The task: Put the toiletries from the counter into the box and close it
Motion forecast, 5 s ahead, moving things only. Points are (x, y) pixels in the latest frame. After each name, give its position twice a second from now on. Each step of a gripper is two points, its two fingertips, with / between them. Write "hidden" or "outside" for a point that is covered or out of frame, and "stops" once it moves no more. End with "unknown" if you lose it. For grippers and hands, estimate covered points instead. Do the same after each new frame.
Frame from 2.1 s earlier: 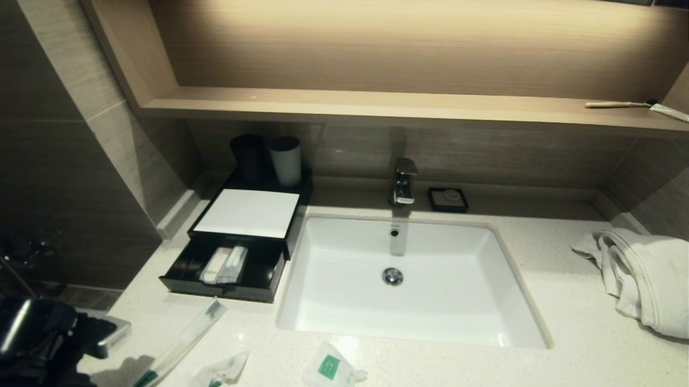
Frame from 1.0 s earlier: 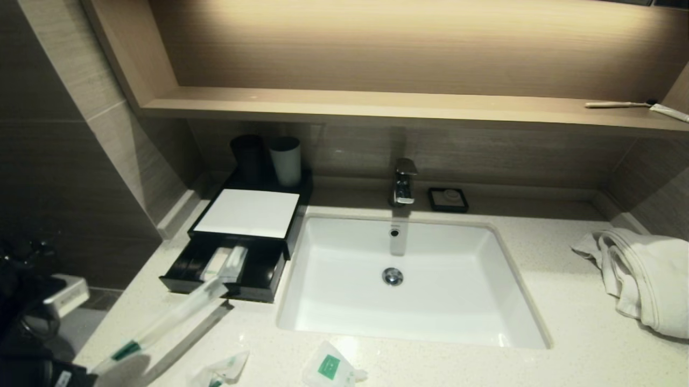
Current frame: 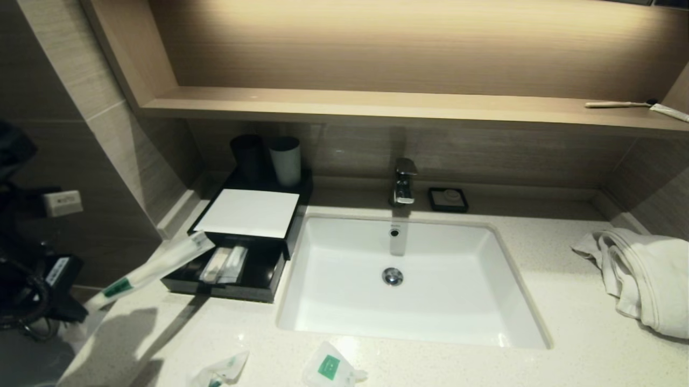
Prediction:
long toothbrush packet: (142, 276) (153, 281) (161, 282) (175, 275) (188, 269) (199, 262) (205, 259) (210, 260) stops
robot's left gripper: (76, 320)/(78, 320) (94, 321)/(96, 321) (110, 314)/(112, 313) (128, 303)/(130, 302) (150, 293)/(152, 292) (172, 281)/(173, 280) (184, 278)/(185, 278) (193, 279)/(194, 279) (200, 279)/(201, 279) (207, 271)/(208, 271) (209, 267)/(210, 267)

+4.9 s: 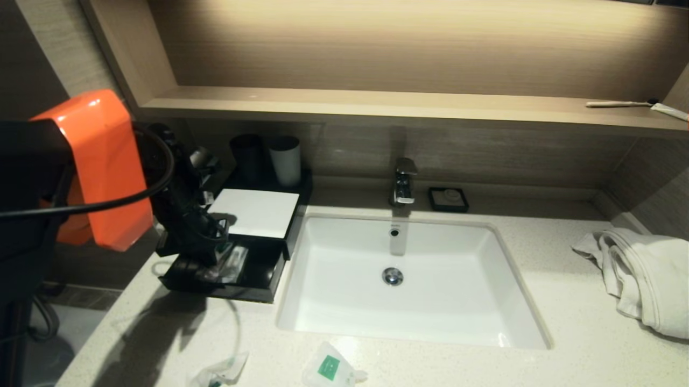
robot's left gripper: (209, 267)/(211, 267) (203, 268)/(204, 268) (192, 268)/(216, 265) (181, 253)/(226, 247) (188, 255)/(198, 254) (167, 345)/(169, 346) (179, 369)/(181, 369) (190, 376)/(192, 377) (203, 370)/(204, 370) (193, 366)/(219, 378) (185, 364)/(229, 385)

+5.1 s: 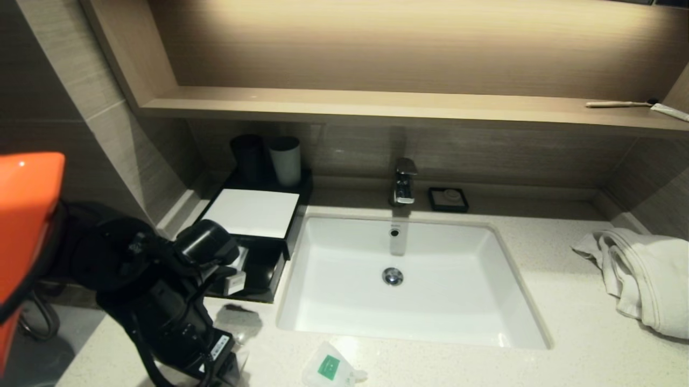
small crumpled white sachet: (221, 372) (221, 372) (221, 372) (223, 373) (225, 372) (223, 366) (220, 356) (217, 338) (211, 311) (208, 292) (205, 274)
robot's left gripper: (186, 362)/(233, 384) (183, 360)/(235, 384) (181, 363)/(235, 386) (181, 366)/outside (194, 369)/(222, 381) (207, 374)/(209, 374) (201, 360)/(202, 361) (199, 344)/(201, 345) (197, 319)/(199, 319) (192, 298)/(193, 298) (191, 282)/(192, 282)

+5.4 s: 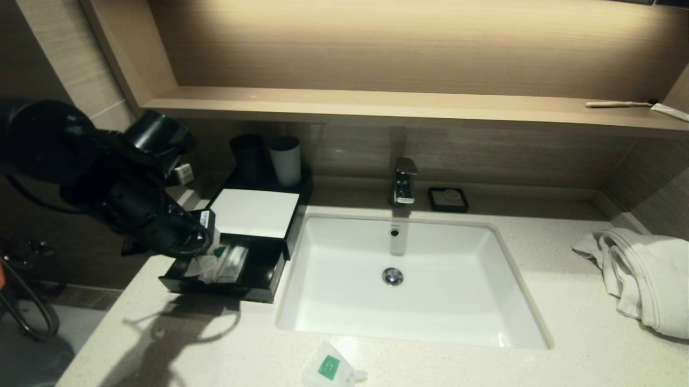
small crumpled white sachet: (203, 260) (213, 263) (220, 265) (223, 268) (230, 270) (235, 271) (241, 273) (249, 271) (252, 269) hidden hidden
robot's left gripper: (197, 255)/(199, 255) (206, 255)/(207, 254) (216, 254)/(217, 253) (227, 259)/(228, 259) (241, 263)/(242, 263) (245, 269)/(247, 269) (246, 269)/(247, 269) (234, 268)/(261, 267) (227, 246)/(274, 243) (260, 291)/(288, 297) (296, 345)/(298, 345)

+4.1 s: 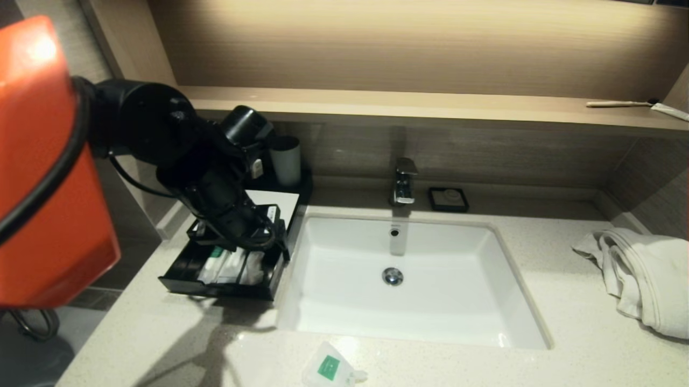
white sachet with green label: (332, 369) (332, 369) (332, 369) (332, 369) hidden hidden hidden hidden hidden (332, 369) (319, 354)
robot's left gripper: (232, 249)/(283, 248) (276, 314)/(278, 315) (298, 351)/(300, 352) (310, 365)/(312, 366) (324, 373)/(326, 374) (343, 368)/(344, 369) (345, 369)/(346, 370) (334, 353)/(359, 382) (326, 346)/outside (322, 345)/outside (338, 366)/(339, 368)

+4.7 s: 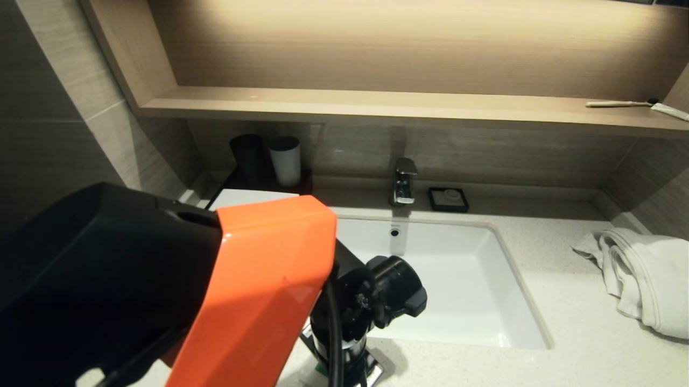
white sachet with green label: (332, 369) (312, 347) (293, 325) (268, 290) (243, 260) (232, 260) (228, 264) (225, 264) stops
robot's left gripper: (326, 351)/(352, 383) (338, 366)/(339, 367) (314, 334)/(315, 335) (281, 295)/(283, 295) (252, 255)/(253, 256) (237, 254)/(238, 255) (235, 258)/(236, 258) (225, 259)/(226, 259) (225, 257)/(231, 257) (206, 245)/(241, 249) (174, 261)/(222, 266)

